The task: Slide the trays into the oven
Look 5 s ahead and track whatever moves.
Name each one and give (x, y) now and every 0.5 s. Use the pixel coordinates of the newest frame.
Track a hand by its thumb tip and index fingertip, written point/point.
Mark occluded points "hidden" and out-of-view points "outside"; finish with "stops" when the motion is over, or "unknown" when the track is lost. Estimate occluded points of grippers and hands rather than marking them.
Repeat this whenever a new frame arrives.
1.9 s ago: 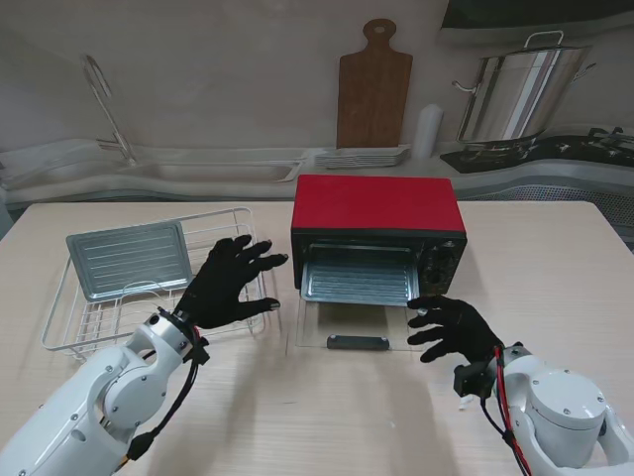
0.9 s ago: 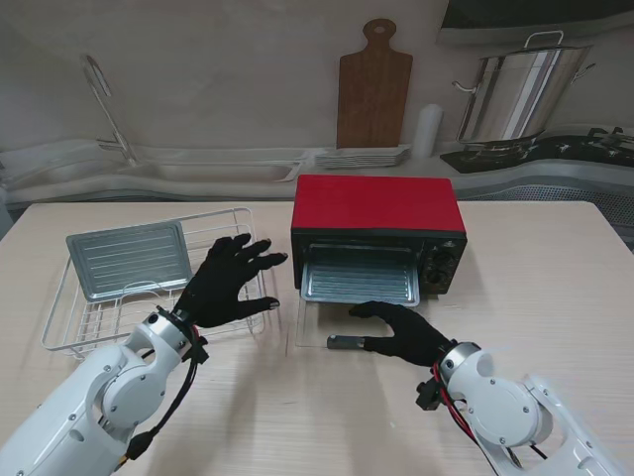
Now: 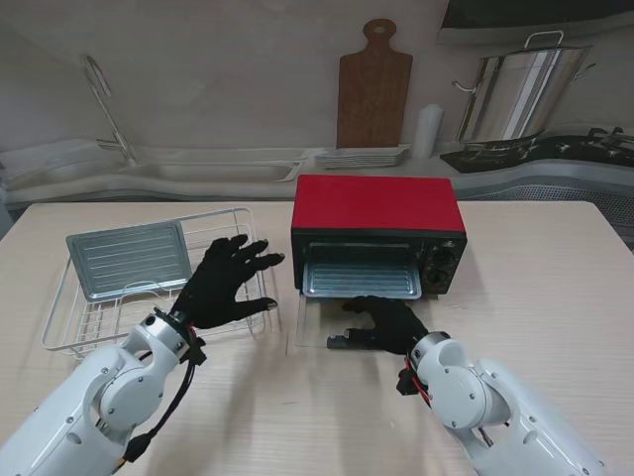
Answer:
metal baking tray: (361, 269) (361, 260) (361, 251) hidden hidden hidden hidden hidden hidden hidden hidden
left hand: (275, 303)/(283, 256) (274, 304)/(282, 256) (273, 304)/(281, 257) (272, 304)/(281, 256) (271, 304)/(279, 256) (271, 304)/(279, 256) (270, 306)/(277, 258) (265, 308)/(267, 262) (210, 290)/(205, 246) (158, 259)/(151, 223) (114, 237)/(107, 208)
right hand: (346, 333)/(343, 306) (340, 320)/(339, 294) (336, 304)/(339, 279) (330, 288)/(337, 266) (328, 279)/(336, 257) (328, 278)/(335, 255) (329, 292)/(338, 260) (324, 316)/(348, 277) (315, 329)/(336, 293) stops

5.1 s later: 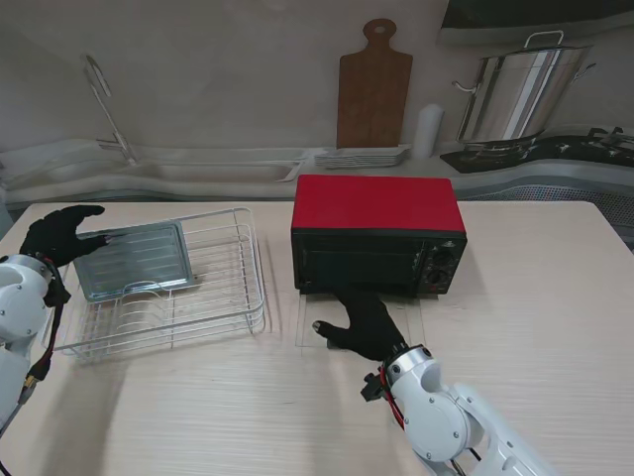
metal baking tray: (131, 260) (131, 261) (132, 262) (136, 257) (143, 250) (163, 251) (207, 268) (243, 285) (262, 292) (267, 297) (271, 298)
left hand: (111, 238)/(104, 209) (105, 242)/(103, 224) (99, 244)/(101, 232) (101, 242)/(106, 229) (105, 238)/(111, 223) (123, 240)/(129, 223) (166, 253)/(172, 235) (202, 266)/(209, 248) (222, 270)/(230, 253) (228, 273)/(240, 259) (234, 273)/(252, 243)
right hand: (315, 325)/(335, 291) (318, 324)/(340, 289) (320, 323)/(343, 289) (319, 323)/(343, 288) (319, 322)/(343, 288) (316, 321)/(342, 287) (309, 320)/(340, 284) (302, 320)/(331, 288) (304, 319)/(324, 292) (308, 318)/(320, 298) (315, 317)/(327, 300)

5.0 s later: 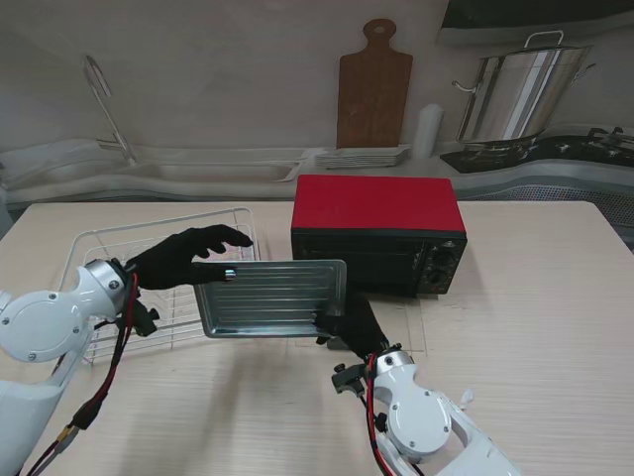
metal baking tray: (271, 298) (284, 297) (310, 292) (347, 292) (360, 303) stops
left hand: (234, 273)/(252, 243) (229, 270)/(242, 230) (227, 268)/(234, 222) (240, 282)/(247, 235) (260, 292)/(264, 246) (266, 295)/(269, 249) stops
right hand: (315, 317)/(327, 300) (327, 314)/(340, 298) (351, 312)/(365, 296) (381, 313)/(389, 301) (394, 322)/(397, 314) (394, 323)/(396, 317) (393, 323)/(393, 319) (391, 323)/(391, 319) (391, 321)/(391, 318) stops

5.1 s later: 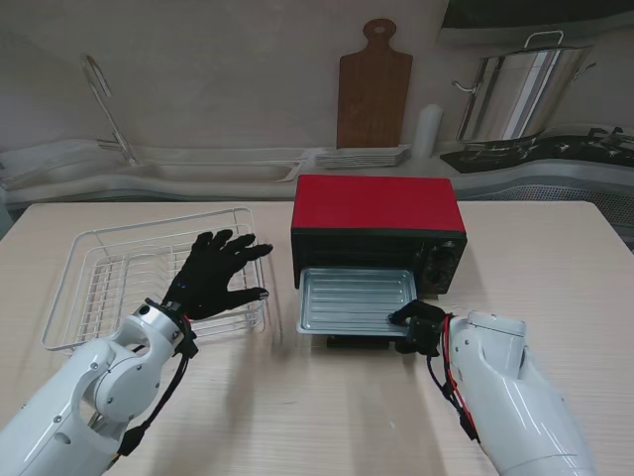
metal baking tray: (357, 301) (357, 299) (360, 296) (360, 294) (359, 293) (357, 291) (357, 288) (357, 287) (358, 285) stops
left hand: (267, 294)/(271, 248) (267, 295)/(272, 248) (270, 297)/(276, 251) (277, 305)/(286, 258) stops
right hand: (389, 317)/(389, 315) (389, 314)/(389, 313) (392, 311)/(391, 310) (393, 310)/(391, 309) (392, 309)/(390, 308) (388, 308)/(387, 306) (387, 306)/(386, 304) (387, 304)/(386, 302) (388, 302)/(386, 301) (388, 300)/(385, 299) (388, 295)/(383, 296)

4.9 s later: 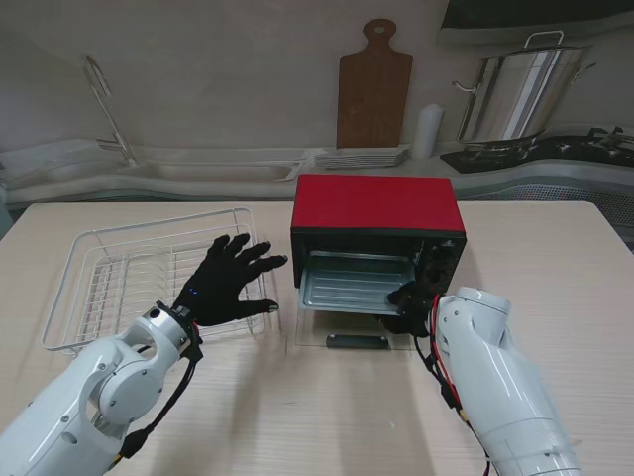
right hand: (388, 297)/(383, 297) (387, 291)/(381, 294) (387, 286)/(381, 291) (386, 284)/(379, 289) (388, 277)/(379, 289) (389, 273)/(378, 289) (395, 271)/(376, 292) (400, 266)/(374, 296) (407, 261)/(374, 301) (414, 258)/(376, 305) (416, 256)/(379, 308)

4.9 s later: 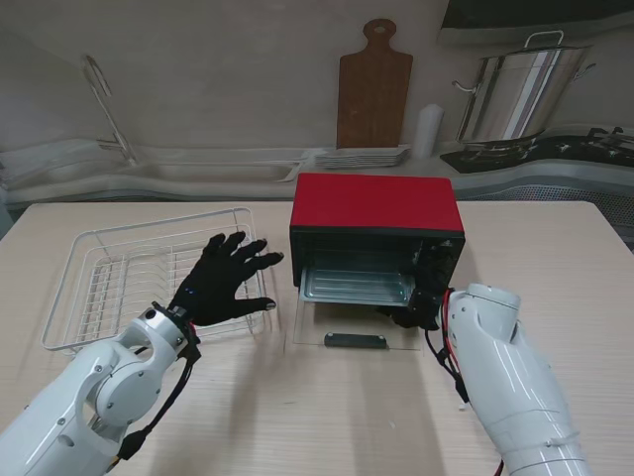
right hand: (416, 257)/(378, 307) (417, 255)/(385, 311) (418, 262)/(391, 313) (421, 282)/(399, 313) (427, 289)/(405, 315) (433, 297)/(411, 317) (429, 299)/(410, 313) (405, 299)/(393, 302) (367, 306)/(363, 297) (347, 321)/(343, 302) (330, 334)/(333, 312)

